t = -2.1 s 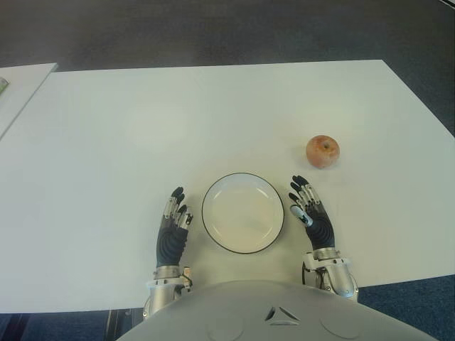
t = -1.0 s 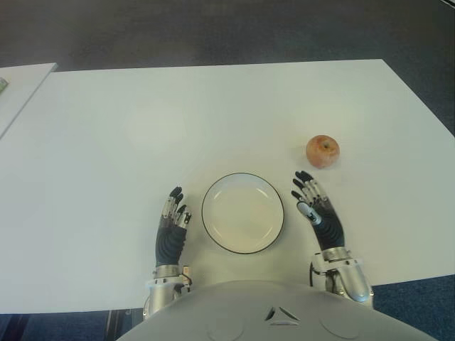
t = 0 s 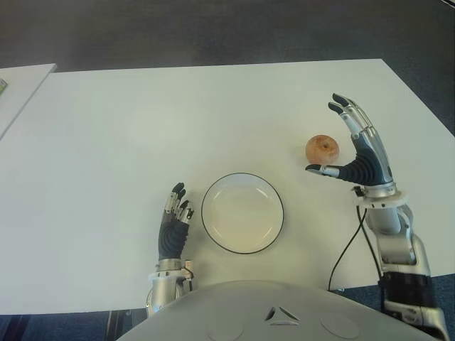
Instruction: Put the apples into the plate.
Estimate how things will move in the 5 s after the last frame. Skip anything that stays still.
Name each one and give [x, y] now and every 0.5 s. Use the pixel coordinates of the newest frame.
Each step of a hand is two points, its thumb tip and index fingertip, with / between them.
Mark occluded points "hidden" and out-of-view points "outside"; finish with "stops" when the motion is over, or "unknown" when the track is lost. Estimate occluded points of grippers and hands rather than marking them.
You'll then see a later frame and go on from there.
red apple: [323, 151] [323, 151] [323, 151] [323, 151] [322, 151] [322, 151] [321, 151] [321, 150] [320, 150] [319, 148] [321, 142]
right robot hand: [306, 168]/[333, 94] [309, 151]/[330, 103] [309, 152]/[327, 114] [310, 152]/[327, 120] [308, 153]/[325, 123] [306, 155]/[322, 127] [304, 154]/[320, 127] [301, 153]/[318, 127] [299, 152]/[316, 129] [297, 151]/[315, 130] [297, 145]/[316, 123]

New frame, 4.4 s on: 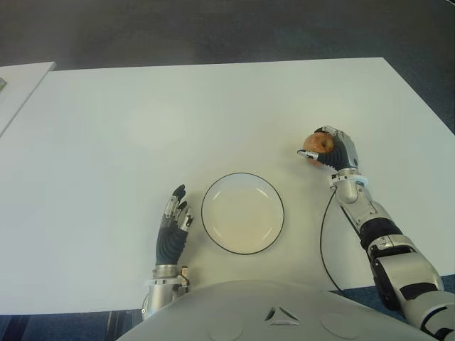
red apple: [319, 149] [320, 143] [321, 137] [310, 140] [281, 156] [252, 172] [236, 184] [240, 190] [243, 196] [246, 203] [247, 210]
right robot hand: [297, 152]/[315, 131] [297, 147]/[315, 125] [298, 141]/[316, 118] [288, 148]/[303, 120] [262, 173]/[270, 137] [236, 197]/[237, 154] [223, 214]/[219, 167] [227, 219]/[223, 175] [232, 225]/[227, 181] [236, 231]/[229, 187] [238, 238]/[230, 196]

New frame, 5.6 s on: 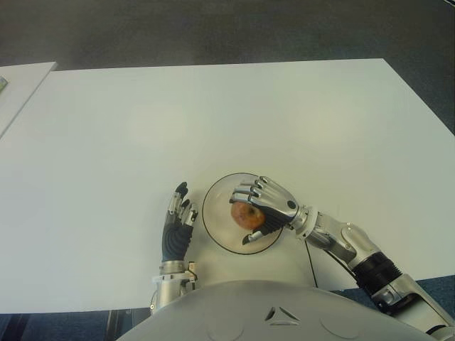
red apple: [248, 213] [250, 213] [253, 213] [257, 217] [261, 217] [269, 207] [265, 197] [258, 189] [255, 190] [263, 193] [268, 193]
white plate with dark rim: [244, 214] [248, 213] [251, 212] [253, 213] stops
right robot hand: [243, 243]/[230, 202] [249, 243]/[232, 203] [254, 243]/[234, 204] [258, 249]/[238, 209] [258, 252]/[237, 208] [252, 245]/[223, 193] [253, 234]/[225, 179] [263, 215]/[238, 161] [305, 175]/[279, 135] [336, 179]/[315, 152] [324, 193]/[316, 164]

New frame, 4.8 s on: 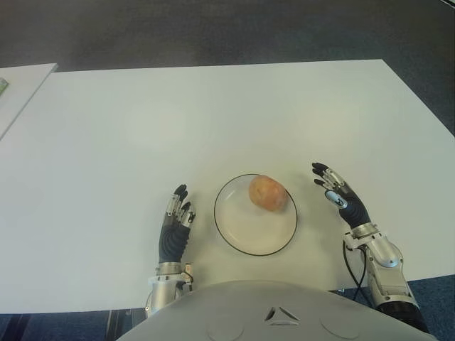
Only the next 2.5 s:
left robot hand: [192, 206]/[185, 185] [186, 207]/[178, 185] [182, 209]/[174, 187] stops
right robot hand: [326, 193]/[314, 163] [321, 194]/[320, 164] [306, 198]/[309, 164] [304, 197]/[311, 163] [302, 194]/[310, 163] [301, 193]/[309, 163]

